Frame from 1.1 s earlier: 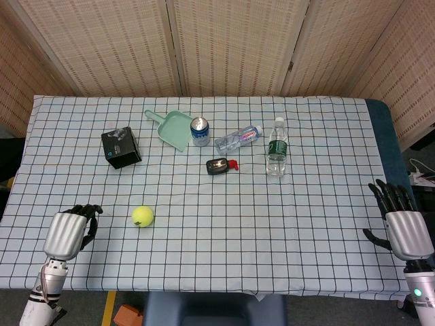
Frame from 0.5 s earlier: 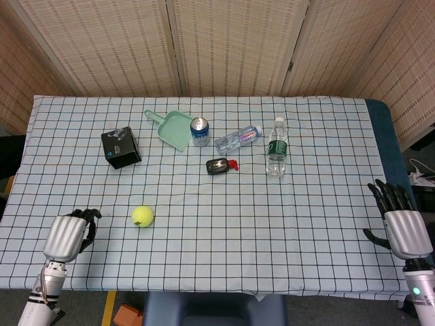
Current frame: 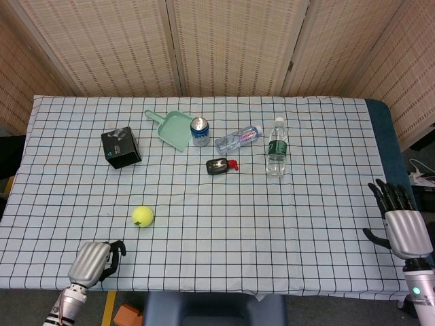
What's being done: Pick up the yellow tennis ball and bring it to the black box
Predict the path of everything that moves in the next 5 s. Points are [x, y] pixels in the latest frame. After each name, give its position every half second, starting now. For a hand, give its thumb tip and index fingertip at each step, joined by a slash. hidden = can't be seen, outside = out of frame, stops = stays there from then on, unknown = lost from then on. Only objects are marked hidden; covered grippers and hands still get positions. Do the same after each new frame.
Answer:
yellow tennis ball: [143, 216] [143, 216] [143, 216] [143, 215] [145, 211] [145, 201] [142, 194] [142, 186] [144, 179] [144, 175] [143, 168]
left robot hand: [116, 249]/[124, 255] [141, 250]/[149, 255] [152, 242]/[160, 247] [151, 232]/[159, 237] [150, 226]/[157, 232] [150, 216]/[156, 221] [150, 207]/[156, 213] [152, 200]/[158, 205] [153, 192]/[159, 197] [153, 186]/[159, 191] [150, 176]/[158, 181]

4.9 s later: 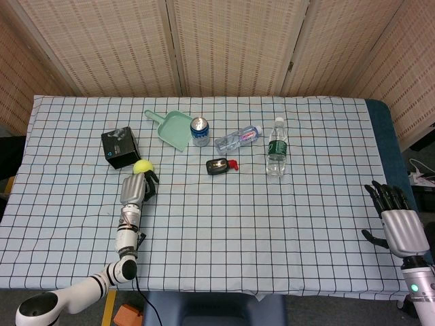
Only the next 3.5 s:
yellow tennis ball: [143, 169] [139, 166] [135, 162] [135, 159] [132, 155] [127, 148] hidden hidden
left robot hand: [150, 177]/[158, 182] [148, 173]/[156, 176] [142, 172]/[150, 175] [144, 169]/[150, 167] [139, 166]/[144, 158] [143, 170]/[140, 152] [141, 172]/[135, 152] [128, 168]/[132, 149]

